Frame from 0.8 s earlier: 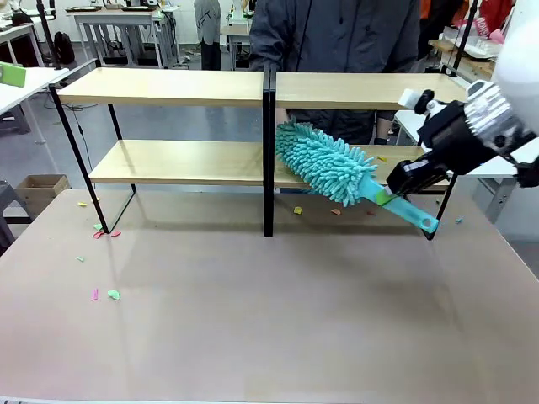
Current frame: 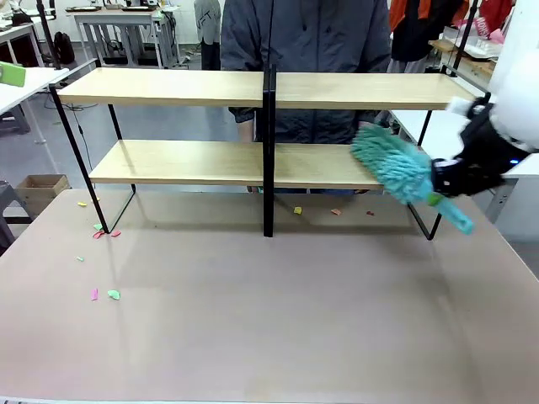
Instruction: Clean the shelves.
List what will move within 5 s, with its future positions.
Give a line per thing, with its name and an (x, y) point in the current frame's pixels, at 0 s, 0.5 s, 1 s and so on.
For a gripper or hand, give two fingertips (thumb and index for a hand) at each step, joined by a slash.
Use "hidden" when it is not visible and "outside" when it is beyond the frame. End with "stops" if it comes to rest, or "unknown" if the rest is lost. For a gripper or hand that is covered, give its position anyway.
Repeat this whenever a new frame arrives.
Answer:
turquoise microfiber duster with handle: (407, 175) (454, 168) (415, 175) (437, 188) (476, 164) hidden hidden hidden hidden (499, 42) (458, 177)
second turquoise microfiber duster: hidden hidden (265, 164) (279, 143) (303, 178) (397, 186) (366, 176) (371, 172) (373, 169) (354, 178) (369, 176)
square yellow paper scrap: (297, 210) (297, 210) (297, 210) (297, 210) (297, 210) hidden (411, 215) (410, 214) (408, 214) (408, 214) (415, 213)
orange paper scrap: (336, 211) (336, 211) (336, 211) (336, 211) (336, 211) hidden (446, 212) stops
red paper scrap: (371, 213) (371, 213) (371, 213) hidden (371, 213) hidden hidden hidden hidden (415, 214) (427, 215)
hand on the left: (257, 185)/(254, 193) (253, 181)/(248, 189) (253, 141)/(248, 152) (272, 114)/(265, 122) (314, 141)/(304, 145) (376, 141)/(370, 147) (353, 137)/(345, 144) (358, 134)/(350, 142) (359, 132)/(352, 141) (352, 137)/(343, 144) (361, 136)/(353, 143)
hand on the right: (358, 183)/(360, 193) (355, 183)/(358, 193) (354, 179)/(357, 189) (358, 171)/(361, 183) (369, 169)/(372, 181) (372, 167)/(375, 178) (371, 170)/(373, 182) stops
robot's left gripper: (17, 76)/outside (17, 76)/outside (17, 76)/outside (16, 76)/outside (16, 76)/outside (16, 76)/outside (17, 76)/outside (17, 76)/outside (17, 76)/outside (23, 80)/(1, 71) (130, 157)/(134, 174)
robot's right gripper: (427, 201)/(422, 200) (480, 185)/(473, 184) (439, 194)/(435, 192) (537, 256)/(537, 256) outside outside outside outside outside outside outside

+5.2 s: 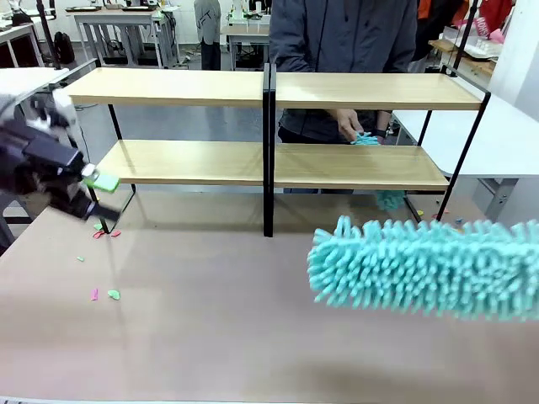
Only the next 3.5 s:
turquoise microfiber duster with handle: (431, 268) (426, 286) (421, 305) (423, 323) stops
second turquoise microfiber duster: (376, 170) (317, 179) (257, 189) hidden hidden hidden (280, 190) (280, 190)
hand on the left: (362, 132)/(355, 141) (315, 153)/(309, 162) (269, 174)/(263, 184) (259, 183)/(256, 192) (255, 184)/(251, 192) (260, 182)/(256, 191) (273, 175)/(269, 186) (280, 171)/(275, 182)
hand on the right: (371, 173)/(374, 184) (367, 175)/(370, 186) (363, 178)/(365, 188) (358, 184)/(360, 194) (360, 185)/(363, 194) (361, 183)/(364, 192) (367, 177)/(370, 188) (372, 175)/(375, 186)
robot's left gripper: (112, 193)/(116, 222) (94, 234)/(94, 278) (89, 220)/(90, 263) stops
robot's right gripper: outside (527, 284)/(530, 286) (512, 262)/(532, 276) outside outside outside stops

